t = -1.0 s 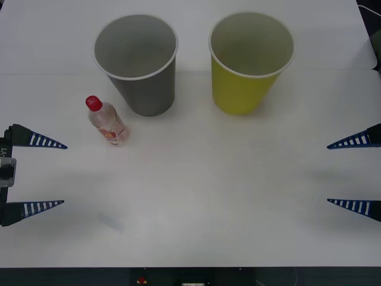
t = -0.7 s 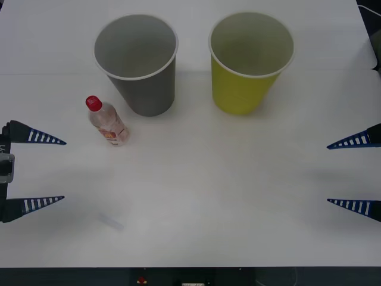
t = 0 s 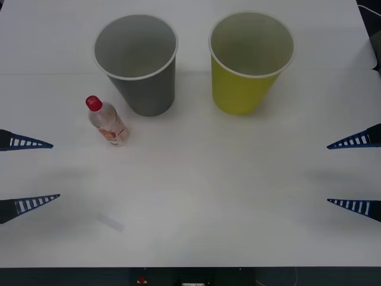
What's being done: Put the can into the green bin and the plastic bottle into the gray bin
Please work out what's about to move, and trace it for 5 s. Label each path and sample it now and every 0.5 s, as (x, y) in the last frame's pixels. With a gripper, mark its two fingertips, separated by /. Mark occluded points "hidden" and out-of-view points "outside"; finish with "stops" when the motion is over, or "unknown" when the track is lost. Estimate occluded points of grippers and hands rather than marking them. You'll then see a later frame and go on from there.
red-capped plastic bottle: (108, 122) (108, 122) (108, 122) (108, 122) (108, 122) (108, 122) (107, 121) (106, 120) (102, 124) (93, 136) (78, 132)
robot's left gripper: (58, 193)/(53, 147) (78, 190)/(66, 153) (98, 174)/(76, 147) (113, 155)/(85, 137) (122, 139)/(93, 126) (125, 128)/(97, 116) (126, 124)/(97, 111) (120, 120)/(107, 115) (117, 121)/(111, 118) (107, 137)/(102, 133) (91, 138)/(87, 134)

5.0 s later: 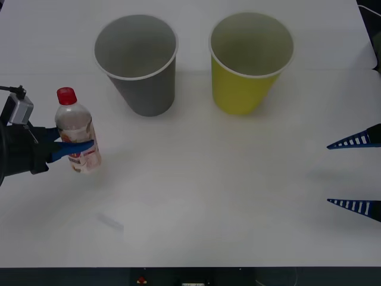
red-capped plastic bottle: (78, 132) (76, 96) (76, 54) (96, 18) (118, 17) (139, 58) (147, 67) stops
robot's left gripper: (91, 138)/(87, 134) (95, 109)/(90, 105) (91, 66)/(85, 61) (110, 20)/(104, 16) (129, 9)/(122, 6) (139, 16)/(116, 3) (122, 31)/(96, 9) (88, 78)/(66, 46) (59, 109)/(44, 66) (48, 156)/(42, 111) (42, 185)/(43, 137)

